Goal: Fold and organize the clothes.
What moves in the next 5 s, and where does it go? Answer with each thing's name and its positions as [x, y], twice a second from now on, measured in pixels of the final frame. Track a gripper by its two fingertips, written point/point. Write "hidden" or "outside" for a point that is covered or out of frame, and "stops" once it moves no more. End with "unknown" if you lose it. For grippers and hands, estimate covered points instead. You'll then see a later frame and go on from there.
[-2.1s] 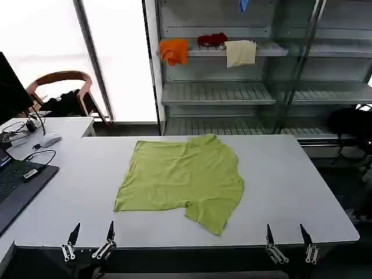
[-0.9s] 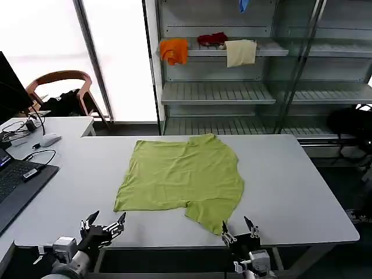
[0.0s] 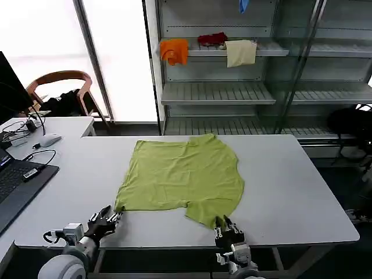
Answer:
green T-shirt: [184, 179] [184, 178] [185, 177] [186, 169] [185, 164] stops
robot's left gripper: [118, 207]/[118, 207] [119, 206]/[119, 206] [121, 188]/[121, 188] [124, 168]/[124, 168] [130, 157]/[130, 157] [129, 161]/[129, 161] [120, 170]/[139, 170] [115, 171]/[134, 170] [117, 177]/[136, 177] [124, 176]/[135, 176] [128, 178]/[129, 178]
robot's right gripper: [219, 216]/[219, 216] [221, 213]/[221, 213] [227, 195]/[227, 195] [227, 177]/[227, 177] [223, 162]/[223, 162] [225, 164]/[225, 164] [219, 171]/[236, 163] [224, 172]/[243, 165] [224, 182]/[243, 178] [226, 183]/[242, 180] [233, 182]/[234, 182]

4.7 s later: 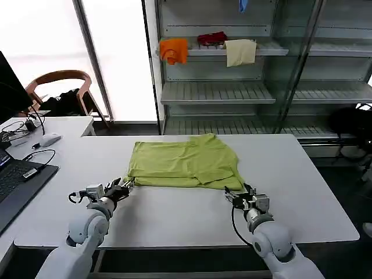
green T-shirt: [184, 163] [183, 165] [182, 167] [180, 174] [177, 190] [176, 197] stops
robot's left gripper: [128, 176]/[129, 176] [129, 179]/[129, 179] [127, 178]/[127, 178] [119, 185]/[119, 185] [109, 205]/[113, 205] [92, 217]/[116, 214] [101, 196]/[126, 195] [114, 170]/[135, 171] [110, 162]/[129, 162] [105, 165]/[124, 165] [117, 170]/[120, 170]
robot's right gripper: [227, 182]/[238, 180] [234, 181]/[234, 181] [233, 182]/[233, 182] [234, 192]/[234, 192] [238, 211]/[238, 211] [232, 220]/[253, 212] [241, 190]/[262, 184] [226, 154]/[244, 149] [206, 145]/[222, 141] [195, 152]/[211, 147] [196, 157]/[207, 153]

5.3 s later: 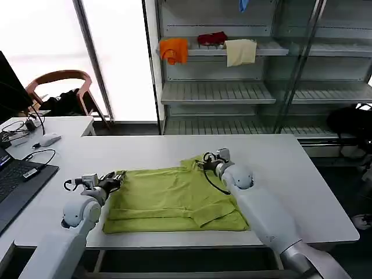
robot's left gripper: [120, 173]/[120, 173] [120, 171]/[120, 171] [117, 166]/[117, 166] [111, 170]/[111, 170] [114, 177]/[115, 177] [117, 171]/[136, 172] [130, 164]/[137, 165] [137, 168]/[137, 168] [134, 169]/[134, 169] [127, 161]/[127, 161] [123, 156]/[123, 156]
robot's right gripper: [200, 158]/[202, 157] [200, 154]/[200, 154] [200, 152]/[200, 152] [208, 159]/[208, 159] [209, 167]/[209, 167] [209, 168]/[209, 168] [209, 168]/[209, 168] [209, 168]/[209, 168] [210, 167]/[210, 167] [211, 164]/[211, 164] [212, 165]/[212, 165]

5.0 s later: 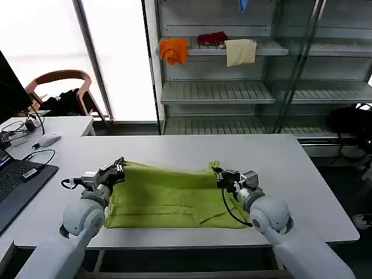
green T-shirt: [174, 198] [176, 202] [179, 208] [180, 209] [181, 209] [182, 209] [182, 209] [182, 209] [180, 208] [157, 205] [132, 202]
robot's left gripper: [123, 156]/[123, 156] [123, 172]/[123, 172] [122, 189]/[122, 189] [118, 193]/[119, 193] [106, 194]/[128, 195] [98, 189]/[121, 191] [106, 202]/[128, 201] [122, 204]/[122, 204] [125, 205]/[125, 205] [102, 189]/[102, 189] [56, 179]/[56, 179]
robot's right gripper: [212, 165]/[212, 165] [211, 172]/[211, 172] [215, 181]/[215, 181] [220, 187]/[220, 187] [219, 191]/[239, 188] [238, 185]/[260, 186] [239, 184]/[260, 182] [247, 185]/[269, 183] [249, 183]/[270, 180] [246, 180]/[268, 178] [246, 179]/[267, 176]

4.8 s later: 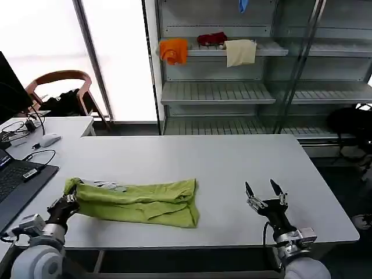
green T-shirt: [134, 203] [130, 201] [132, 201] [140, 202] [147, 203] [148, 203] [148, 203] [148, 203] [148, 203] [148, 203] [145, 202]
robot's left gripper: [74, 185]/[74, 185] [70, 174]/[70, 174] [115, 175]/[115, 175] [150, 185]/[150, 185] [163, 190]/[164, 190] [158, 190]/[178, 196] [161, 178]/[183, 186] [118, 183]/[140, 186] [109, 191]/[129, 191] [123, 194]/[126, 193] [130, 198]/[130, 198]

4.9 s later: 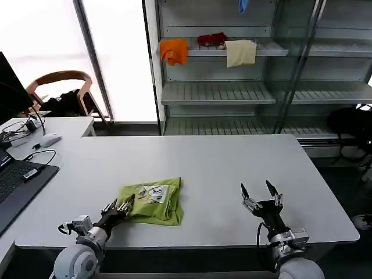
green T-shirt: [149, 203] [130, 198] [108, 189] [79, 172] [102, 176] [124, 180] [135, 182] [137, 183] [138, 183] [141, 183] [148, 182]
robot's left gripper: [130, 197]/[130, 197] [125, 192]/[125, 192] [81, 175]/[81, 175] [83, 160]/[83, 160] [129, 183]/[129, 183] [141, 165]/[160, 173] [145, 151]/[166, 158] [115, 160]/[138, 165] [112, 169]/[135, 174] [111, 172]/[134, 177] [110, 175]/[133, 180]
robot's right gripper: [242, 181]/[264, 178] [242, 179]/[264, 177] [242, 176]/[264, 173] [243, 175]/[265, 173] [239, 175]/[261, 172] [239, 173]/[260, 170] [231, 173]/[252, 170] [198, 168]/[217, 165] [164, 174]/[181, 170] [163, 179]/[166, 178] [167, 175]/[167, 175]

